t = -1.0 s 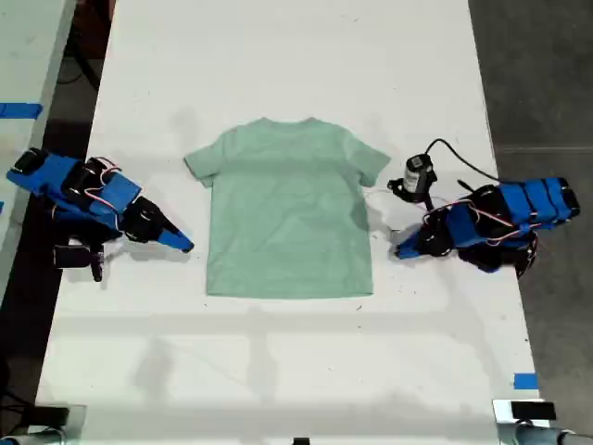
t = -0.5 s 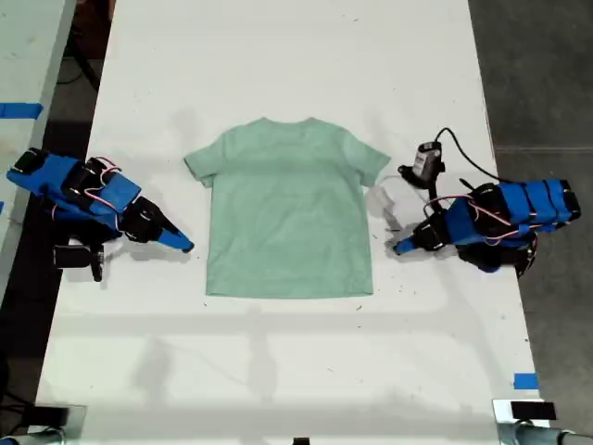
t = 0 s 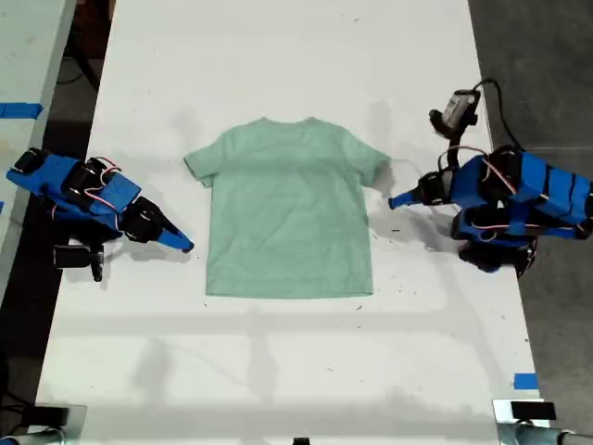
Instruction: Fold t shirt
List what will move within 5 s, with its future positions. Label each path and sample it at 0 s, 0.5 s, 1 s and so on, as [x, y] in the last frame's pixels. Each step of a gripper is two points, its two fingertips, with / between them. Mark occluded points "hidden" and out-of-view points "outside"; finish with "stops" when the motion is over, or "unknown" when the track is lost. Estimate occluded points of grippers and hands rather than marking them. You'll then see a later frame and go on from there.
robot's right gripper: [403, 205]/[394, 205] [412, 144]/[394, 138] [396, 162]/[388, 159] [394, 156]/[393, 156] [363, 133]/[362, 133] [311, 168]/[310, 168] [299, 186]/[287, 188] [348, 177]/[346, 178] [392, 219]/[391, 219] [393, 221]/[388, 224] [393, 221]/[389, 224]

